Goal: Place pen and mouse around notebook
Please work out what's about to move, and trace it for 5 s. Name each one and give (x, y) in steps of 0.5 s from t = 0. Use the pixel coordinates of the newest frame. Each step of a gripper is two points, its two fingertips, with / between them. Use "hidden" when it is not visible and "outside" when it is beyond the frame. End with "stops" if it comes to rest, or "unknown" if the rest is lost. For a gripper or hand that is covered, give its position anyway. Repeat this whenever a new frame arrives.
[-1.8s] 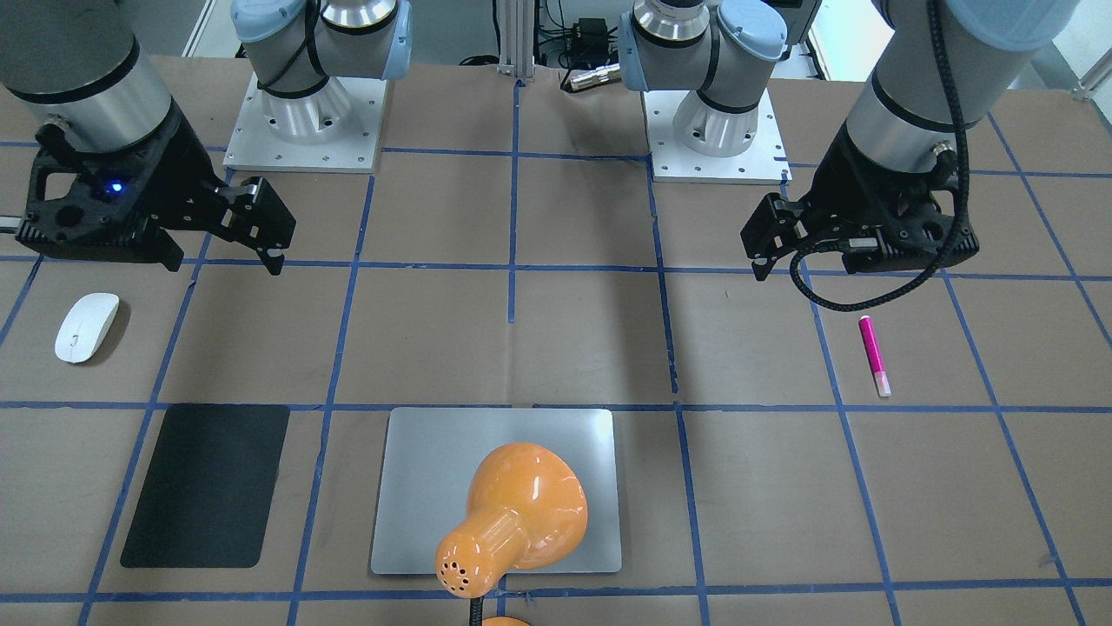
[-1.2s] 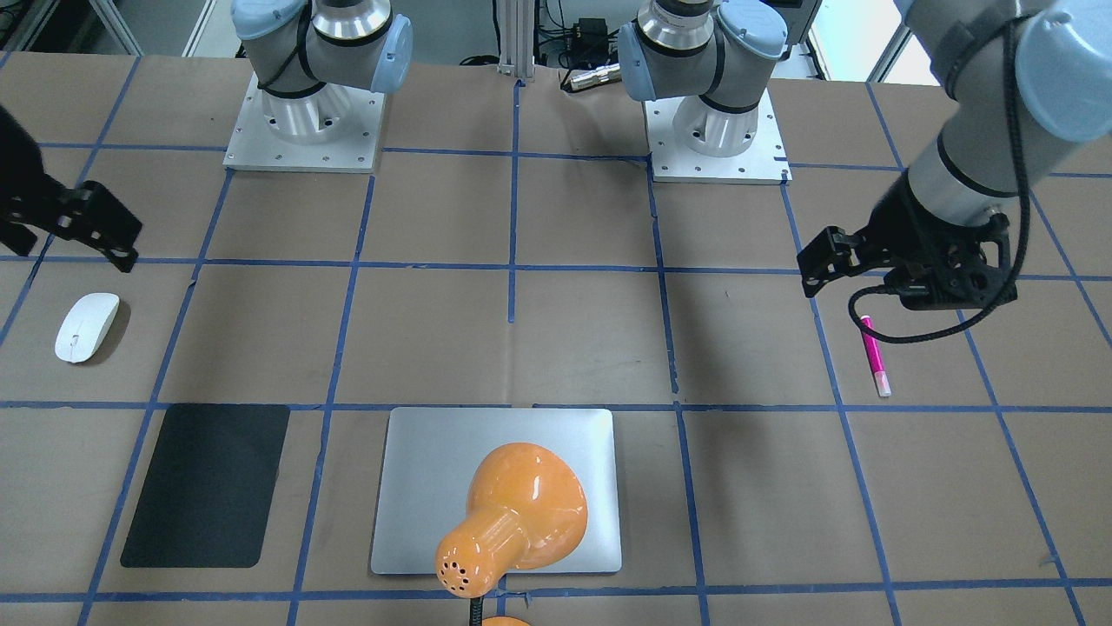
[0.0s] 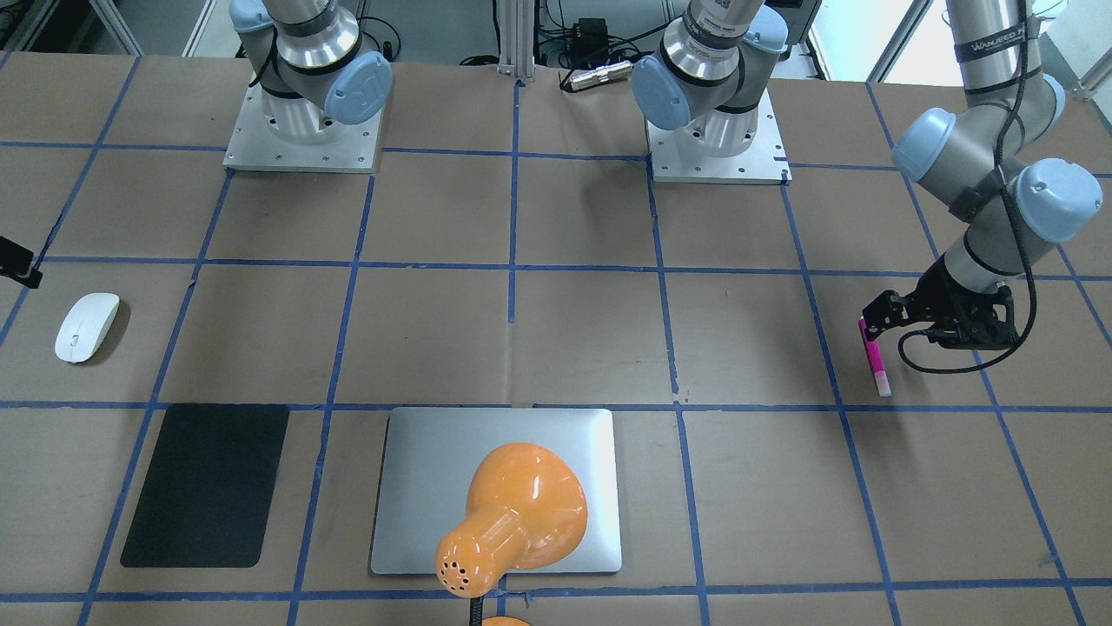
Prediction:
white computer mouse: (87, 327) (87, 327) (87, 327) (82, 328) (64, 333) (68, 368) (105, 451) (137, 477) (169, 488) (198, 497) (198, 497)
pink pen: (874, 355) (874, 355) (874, 355) (874, 355) (876, 355) (879, 355) (883, 355) (821, 344) (738, 331) (657, 319) (601, 326)
robot's left gripper: (925, 338)/(869, 337) (925, 343)/(868, 342) (915, 350)/(860, 349) (904, 359)/(851, 356) (899, 362)/(857, 361) (888, 365)/(868, 365) (886, 366)/(876, 366) (866, 362)/(855, 363) (778, 343)/(767, 347) (663, 323)/(656, 331) (585, 325)/(582, 335)
robot's right gripper: (36, 283)/outside (73, 306)/(12, 303) (103, 324)/(44, 321) (108, 334)/(52, 331) (99, 338)/(60, 335) (67, 369)/(22, 367) (119, 457)/(71, 455) (185, 505)/(137, 502) (223, 505)/(178, 502) (223, 495)/(153, 491) (198, 391)/(113, 386)

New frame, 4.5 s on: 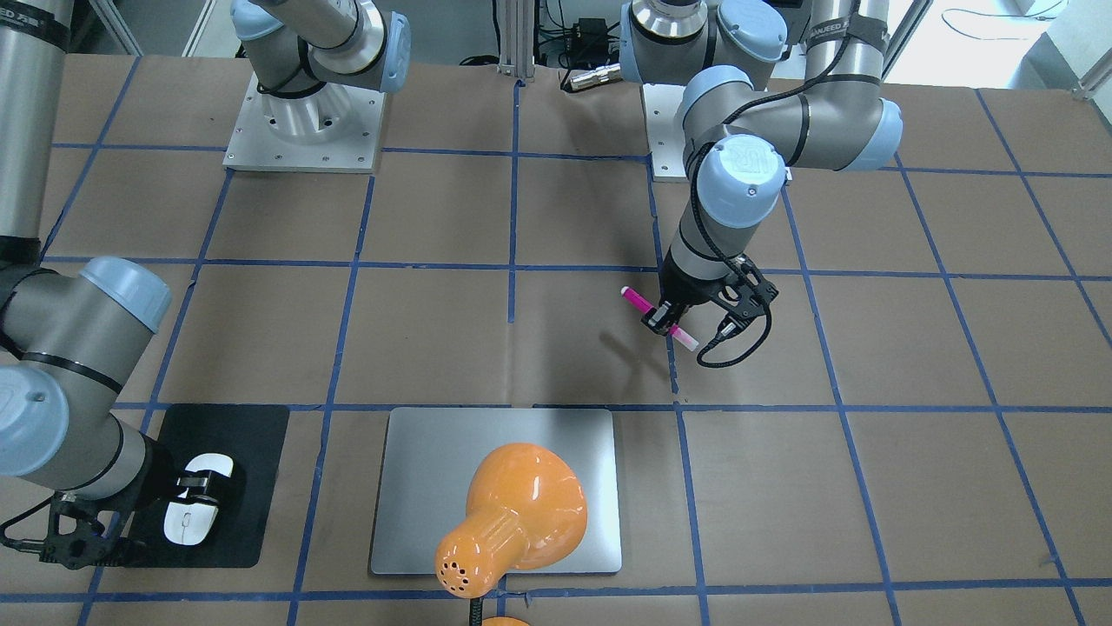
pink pen: (660, 318) (605, 325) (549, 332) (523, 338) (521, 343) stops
robot's left gripper: (669, 324)/(662, 331) (589, 324)/(586, 334) (543, 334)/(541, 344) (533, 336)/(532, 346) (533, 328)/(529, 353) (565, 319)/(551, 366) (670, 312)/(641, 358) (741, 289)/(696, 325) (776, 279)/(711, 304) (780, 272)/(701, 277) (796, 267)/(712, 260)
robot's right gripper: (224, 498)/(156, 494) (195, 401)/(112, 396) (271, 259)/(181, 261) (290, 236)/(202, 238) (289, 236)/(202, 230) stops

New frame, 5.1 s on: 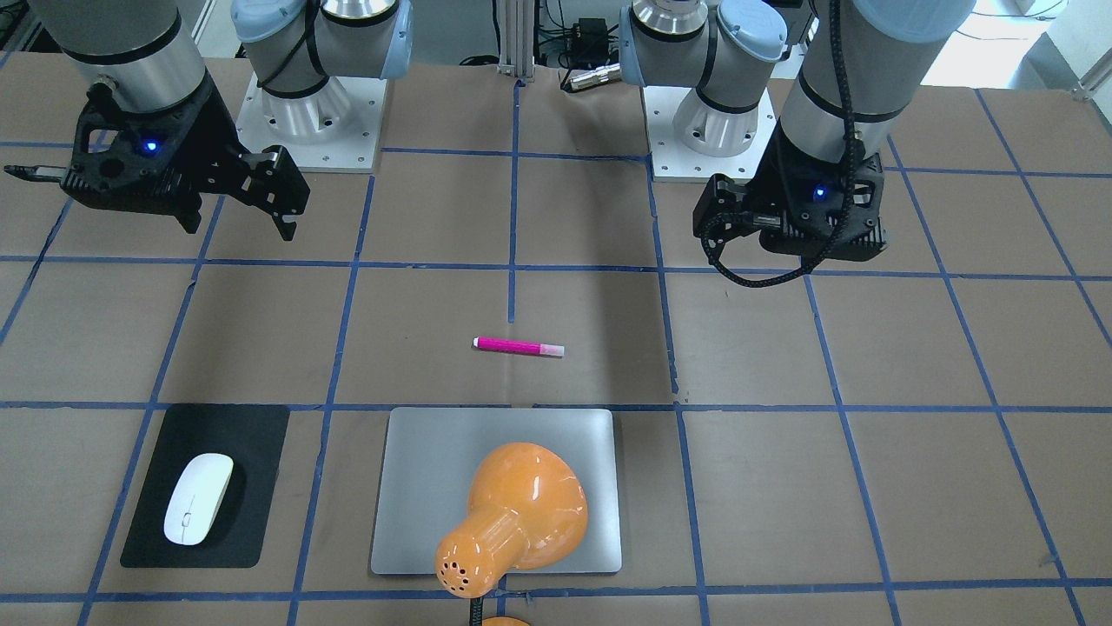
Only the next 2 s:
robot's left gripper: (800, 268)/(715, 259) (807, 267)/(722, 256) (810, 271)/(724, 260) (830, 269)/(745, 262) (839, 265)/(755, 262)

